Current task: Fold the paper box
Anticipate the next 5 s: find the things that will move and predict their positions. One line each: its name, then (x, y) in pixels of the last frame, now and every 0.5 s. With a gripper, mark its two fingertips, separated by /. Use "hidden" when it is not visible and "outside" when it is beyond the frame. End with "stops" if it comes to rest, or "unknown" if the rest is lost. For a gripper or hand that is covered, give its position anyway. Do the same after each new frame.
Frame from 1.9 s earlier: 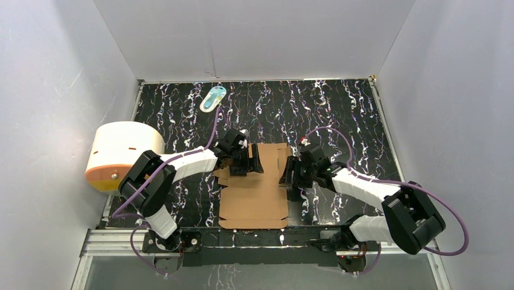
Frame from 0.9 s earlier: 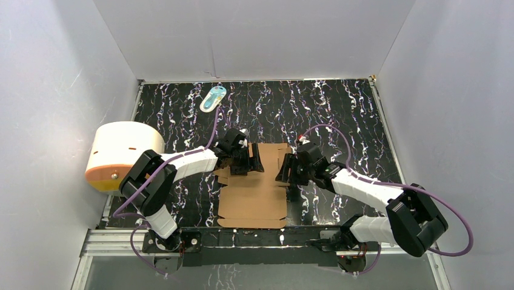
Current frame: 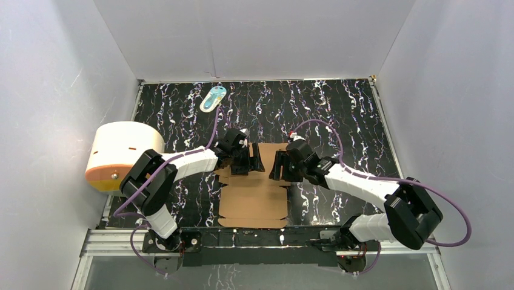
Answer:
robot's left gripper: (249, 173)/(264, 170) (249, 173)/(264, 170) (249, 173)/(264, 170) (249, 173)/(264, 170) (249, 173)/(265, 170) (242, 165)/(258, 161) (206, 150)/(222, 143) (212, 152)/(221, 148) (219, 152)/(220, 151) (219, 151)/(220, 150) (220, 146)/(221, 146)
robot's right gripper: (270, 176)/(284, 177) (276, 184)/(295, 184) (271, 184)/(291, 184) (268, 180)/(286, 181) (260, 178)/(278, 179) (263, 168)/(282, 165) (264, 168)/(282, 159) (262, 170)/(279, 159) (259, 156)/(274, 145) (258, 141)/(268, 130) (255, 144)/(261, 136)

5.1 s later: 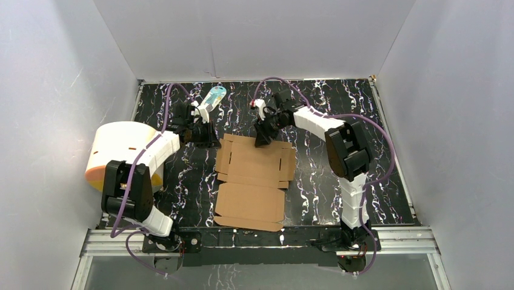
brown cardboard box: (253, 182) (251, 182) (252, 178) (254, 170) (255, 163) (255, 165) (257, 165) (255, 168) (255, 173) (256, 172) (254, 165)
robot's left gripper: (220, 146)/(221, 146) (220, 146)/(221, 146) (212, 144)/(218, 142) (208, 131)/(221, 127) (210, 127)/(222, 121) (208, 121)/(221, 116) (216, 128)/(226, 124) (223, 137)/(231, 134) (215, 140)/(228, 134) (213, 160)/(225, 153) (219, 166)/(230, 160)
robot's right gripper: (255, 145)/(259, 139) (256, 144)/(256, 144) (258, 136)/(258, 136) (258, 129)/(258, 129) (258, 124)/(258, 124) (255, 125)/(255, 125) (254, 125)/(254, 125) (254, 130)/(254, 130) (256, 137)/(256, 137) (259, 141)/(259, 141) (252, 131)/(252, 131)

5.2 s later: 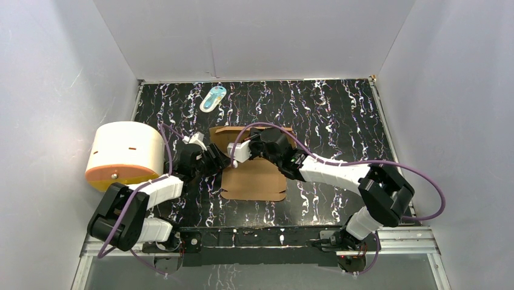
robot's left gripper: (221, 165)/(231, 159) (218, 158)/(229, 154) (227, 157)/(234, 155) (228, 160)/(236, 159) (216, 144)/(224, 142) (215, 141)/(218, 140) (224, 145)/(226, 144) (224, 143)/(227, 142) (210, 149)/(217, 146) (208, 160)/(218, 155) (218, 159)/(226, 154)
robot's right gripper: (251, 129)/(251, 129) (251, 132)/(251, 132) (251, 136)/(251, 136) (252, 142)/(252, 142) (252, 142)/(252, 142) (252, 142)/(252, 142) (250, 141)/(250, 141) stops

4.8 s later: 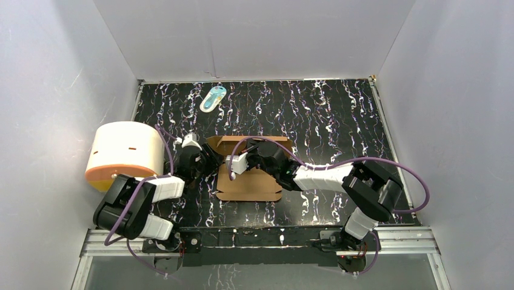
robot's left gripper: (214, 161)/(222, 156) (224, 155)/(230, 152) (226, 156)/(233, 154) (209, 151)/(216, 149) (198, 149)/(210, 147) (205, 146)/(215, 147) (213, 147)/(214, 147) (220, 152)/(221, 152) (224, 154)/(226, 154) (226, 160)/(229, 161) (223, 165)/(234, 168)

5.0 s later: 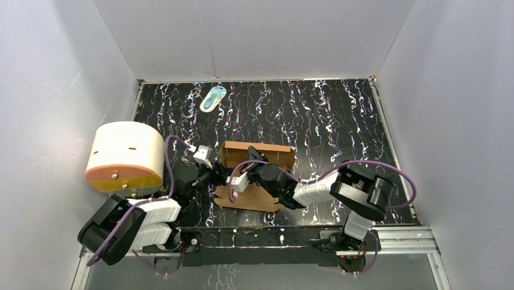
robot's left gripper: (223, 164)/(234, 168) (212, 148)/(227, 152) (189, 141)/(202, 138) (203, 148)/(214, 147) (211, 150)/(222, 151) (214, 154)/(225, 156) (221, 157)/(231, 160) (225, 154)/(232, 157) (226, 152)/(230, 154) (225, 150)/(228, 150) (223, 146)/(227, 146)

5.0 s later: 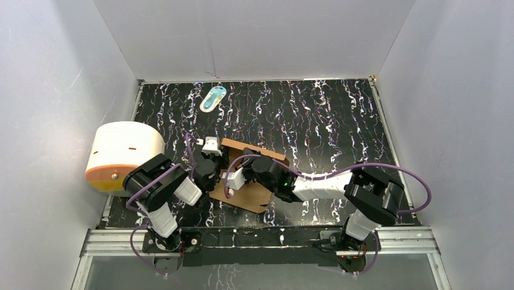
brown cardboard box: (247, 175) (249, 169) (249, 166) (248, 167) (247, 168) (247, 168) (247, 167) (250, 163) (249, 164) (244, 165) (243, 165)
robot's left gripper: (223, 146)/(227, 146) (223, 145)/(224, 145) (220, 145)/(222, 145) (221, 144)/(222, 145) (220, 144)/(222, 144) (221, 144)/(222, 144) (220, 144)/(222, 144) (218, 138)/(219, 138) (212, 142)/(220, 141) (205, 147)/(225, 146) (201, 154)/(223, 151)
robot's right gripper: (244, 150)/(244, 150) (243, 153)/(243, 151) (249, 158)/(249, 150) (259, 139)/(277, 130) (262, 146)/(274, 152) (264, 140)/(270, 147) (265, 139)/(266, 140) (264, 139)/(264, 139) (262, 137)/(262, 138) (262, 135)/(265, 140) (259, 135)/(265, 142)

